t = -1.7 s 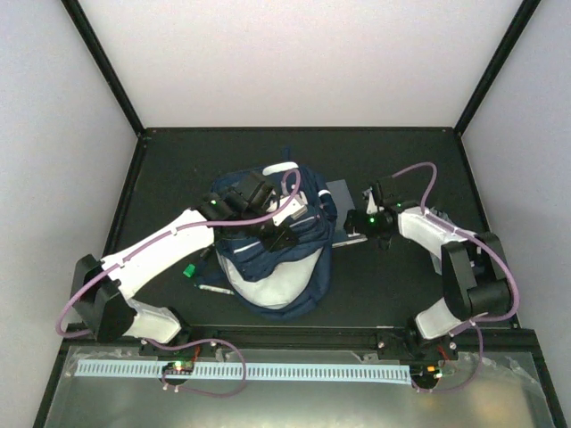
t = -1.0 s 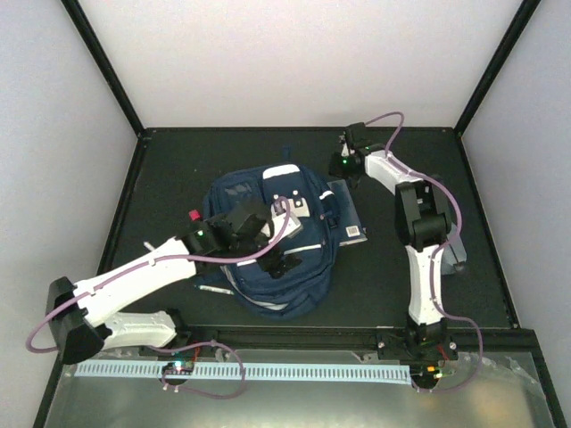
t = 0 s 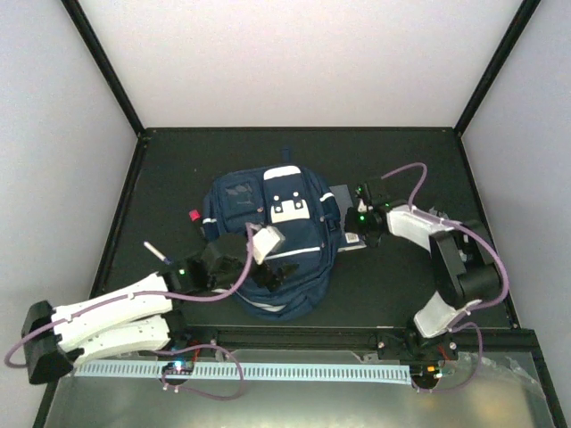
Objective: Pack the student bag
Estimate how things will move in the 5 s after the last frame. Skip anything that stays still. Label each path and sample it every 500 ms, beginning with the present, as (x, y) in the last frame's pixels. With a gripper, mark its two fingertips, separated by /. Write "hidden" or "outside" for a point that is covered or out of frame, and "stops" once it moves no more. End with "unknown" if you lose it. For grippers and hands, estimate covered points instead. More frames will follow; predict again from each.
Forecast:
navy blue backpack: (272, 238) (272, 238) (270, 237) (260, 231) (249, 222) stops
dark blue notebook: (332, 222) (332, 221) (331, 224) (330, 235) (328, 246) (331, 247) (336, 250) (329, 259) (332, 277) stops
left gripper: (287, 280)/(298, 266) (326, 298)/(337, 287) (340, 310)/(351, 299) (317, 306)/(332, 292) (305, 298)/(324, 281) (308, 296)/(322, 279) (311, 292)/(319, 277) (339, 252)/(352, 237) (332, 253)/(341, 235) (298, 294)/(309, 278) (299, 294)/(307, 278)
right gripper: (347, 217)/(345, 231) (335, 192)/(340, 203) (330, 182)/(337, 190) (340, 199)/(345, 208) (346, 218)/(347, 229) (348, 227)/(348, 238) (360, 240)/(362, 251) (352, 242)/(355, 251) (358, 244)/(365, 258) (356, 269)/(360, 277) (356, 279)/(361, 286)

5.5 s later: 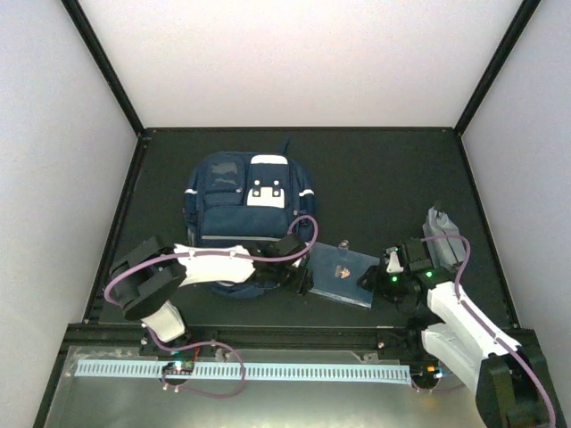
dark blue notebook: (340, 276) (348, 271) (334, 246) (279, 219) (268, 217) (269, 216) (269, 216) (268, 215) (290, 211) (326, 206) (355, 202)
left gripper: (303, 294)/(311, 277) (309, 290)/(316, 273) (296, 263)/(302, 248) (248, 236)/(252, 220) (239, 236)/(243, 224) (241, 235)/(244, 223) (242, 235)/(245, 223) (240, 235)/(244, 223) (244, 245)/(250, 235) (253, 262)/(260, 254) (260, 275)/(269, 270)
right gripper: (358, 281)/(362, 288) (370, 279)/(375, 286) (358, 262)/(363, 269) (303, 231)/(307, 236) (290, 223)/(294, 227) (297, 215)/(301, 221) (294, 218)/(298, 223) (296, 219)/(299, 223) (317, 216)/(320, 220) (350, 211)/(354, 217) (376, 208)/(381, 215)

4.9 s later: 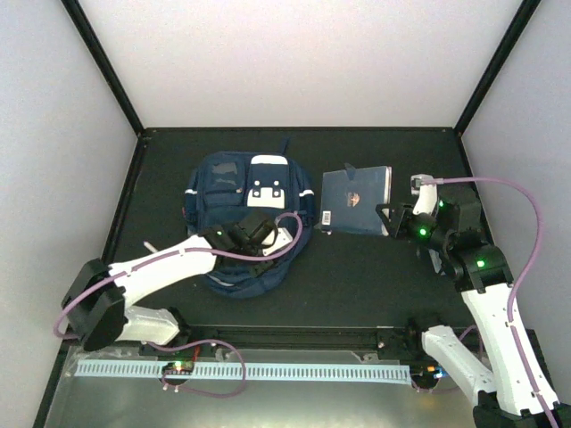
navy blue backpack: (249, 222) (249, 222) (249, 222) (249, 222) (250, 219) (254, 218) (283, 225) (303, 228) (311, 229) (309, 230) (305, 232)
dark blue notebook: (355, 202) (355, 205) (354, 208) (353, 211) (346, 220) (344, 236) (338, 217) (333, 209) (306, 202) (305, 219) (303, 226)
left gripper: (260, 275)/(269, 269) (261, 277)/(270, 272) (262, 279)/(271, 274) (263, 280)/(272, 275) (267, 259)/(275, 254) (283, 216)/(290, 211) (301, 200)/(307, 195) (319, 191)/(325, 184) (330, 187)/(337, 179) (316, 184)/(323, 176) (299, 190)/(305, 183)
right gripper: (377, 208)/(381, 214) (376, 210)/(380, 217) (375, 213)/(380, 219) (374, 215)/(378, 221) (370, 223)/(374, 228) (369, 237)/(374, 242) (363, 223)/(367, 229) (352, 219)/(356, 224) (328, 206)/(328, 215) (336, 218)/(338, 235) (376, 211)/(369, 234)

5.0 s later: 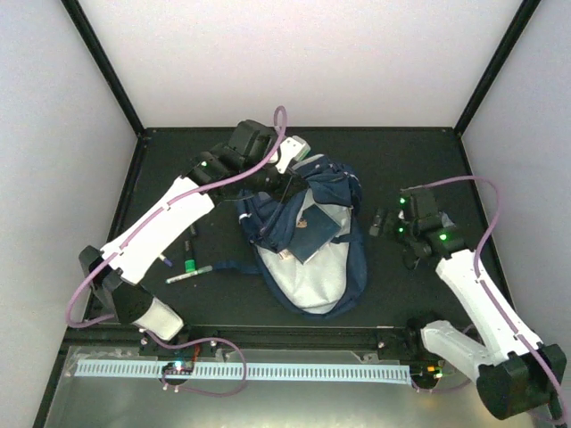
grey fabric pouch: (445, 240) (445, 240) (441, 240) (425, 237) (380, 229) (345, 252) (331, 230) (331, 214) (332, 207) stops
left gripper: (298, 191)/(304, 184) (290, 189)/(297, 182) (293, 188)/(300, 180) (292, 189)/(300, 182) (291, 187)/(298, 180) (302, 179)/(308, 172) (314, 177)/(319, 170) (321, 176)/(326, 170) (325, 176)/(329, 171) stops
right gripper: (379, 210)/(372, 234) (416, 207)/(406, 227) (414, 218)/(412, 233) (408, 223)/(407, 233) (385, 221)/(389, 228) (350, 241)/(353, 246) (336, 220)/(340, 226) (333, 201)/(337, 210) (335, 196)/(342, 215) (333, 215)/(341, 237) (329, 256)/(336, 275)

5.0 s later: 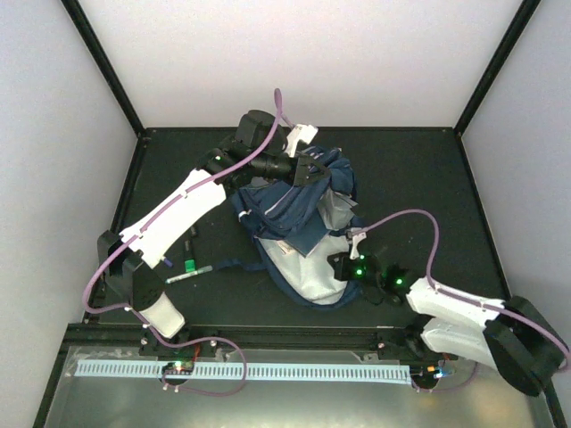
navy blue backpack: (301, 226) (300, 226) (299, 226) (299, 226) (299, 226) (298, 226) (291, 236) (288, 239) (287, 239) stops
dark blue notebook: (301, 218) (294, 217) (289, 215) (288, 215) (288, 215) (287, 217) (279, 222) (277, 224) stops
grey fabric pouch: (332, 203) (332, 206) (330, 208) (328, 209) (324, 208) (322, 212) (313, 226) (309, 230) stops
left gripper: (327, 176)/(330, 171) (327, 176)/(330, 172) (327, 177)/(330, 172) (325, 179)/(329, 174) (321, 182)/(325, 178) (303, 190)/(306, 185) (276, 204)/(280, 199) (267, 206)/(270, 202) (263, 204)/(266, 200) (258, 201)/(262, 196) (255, 197)/(259, 193)
right gripper: (328, 259)/(335, 277) (292, 251)/(299, 270) (302, 239)/(308, 262) (336, 226)/(339, 251) (333, 214)/(336, 235) (348, 215)/(356, 239) (352, 213)/(357, 236) (350, 221)/(354, 242) (345, 227)/(352, 246) (336, 224)/(346, 239) (330, 225)/(337, 232)

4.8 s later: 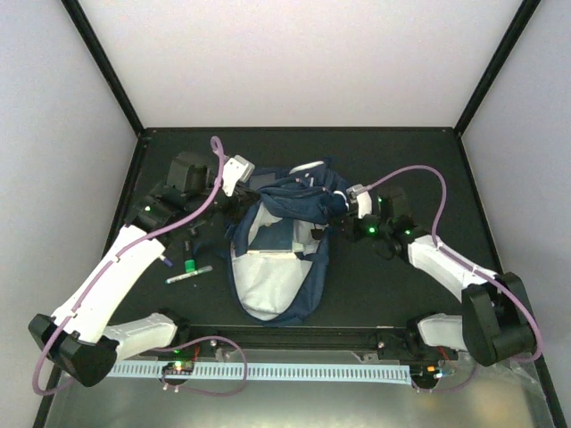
left gripper: (256, 199)/(260, 194) (253, 194)/(257, 190) (254, 194)/(257, 189) (254, 193)/(258, 188) (254, 192)/(258, 187) (255, 193)/(259, 188) (257, 196)/(261, 191) (260, 199)/(263, 194) (266, 207)/(270, 199) (294, 219)/(303, 209) (332, 225)/(343, 215)
right gripper: (331, 224)/(339, 233) (327, 226)/(332, 232) (326, 228)/(331, 233) (325, 230)/(330, 235) (325, 232)/(329, 236) (319, 231)/(323, 235) (324, 234)/(328, 238) (329, 236)/(333, 241) (332, 236)/(336, 242) (339, 235)/(343, 242) (344, 235)/(348, 243)

